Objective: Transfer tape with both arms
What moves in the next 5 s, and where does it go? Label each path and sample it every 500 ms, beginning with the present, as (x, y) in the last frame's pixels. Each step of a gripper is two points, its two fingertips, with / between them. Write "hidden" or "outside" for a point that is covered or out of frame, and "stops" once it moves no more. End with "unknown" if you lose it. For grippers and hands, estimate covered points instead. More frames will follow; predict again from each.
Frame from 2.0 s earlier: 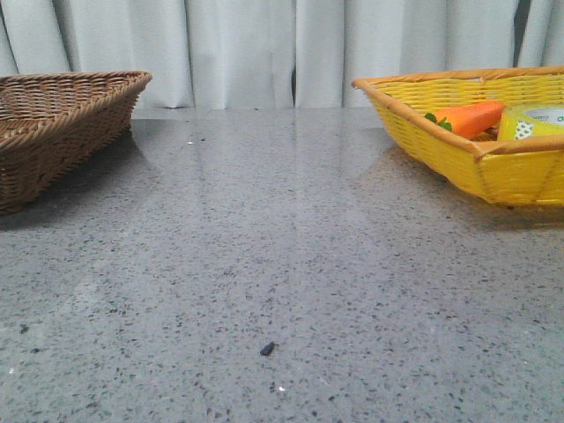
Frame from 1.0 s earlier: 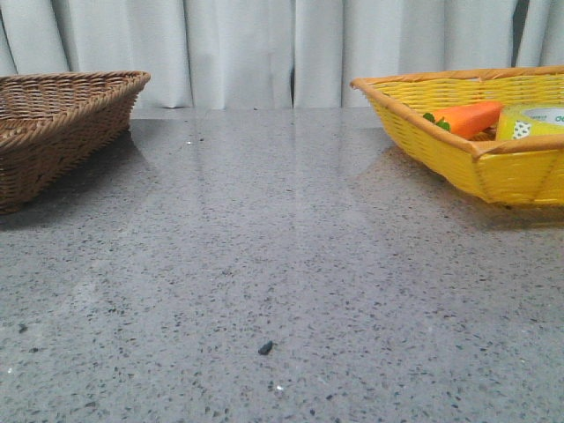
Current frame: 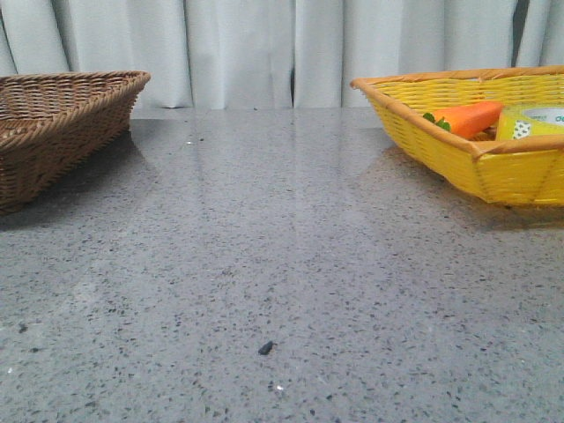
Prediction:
yellow tape roll: (543, 134) (543, 134) (543, 134) (543, 134) (543, 134) (543, 134) (543, 134) (543, 134) (534, 72) (454, 28) (257, 75)
right gripper: outside outside outside outside outside outside outside (507, 118)/(561, 113) outside outside (196, 56)/(225, 48)

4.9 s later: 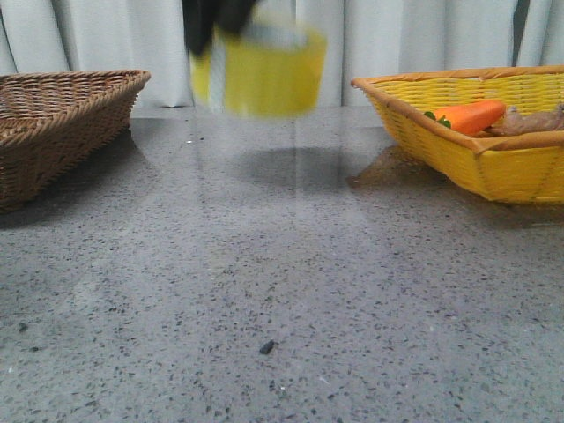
yellow tape roll: (258, 69) (249, 121) (243, 152) (243, 151) (242, 147) (241, 145) hidden (9, 109) (10, 118) stops
left gripper: outside outside outside (165, 50)/(200, 39) (180, 96)/(212, 89) (192, 132)/(222, 129) outside outside outside outside outside

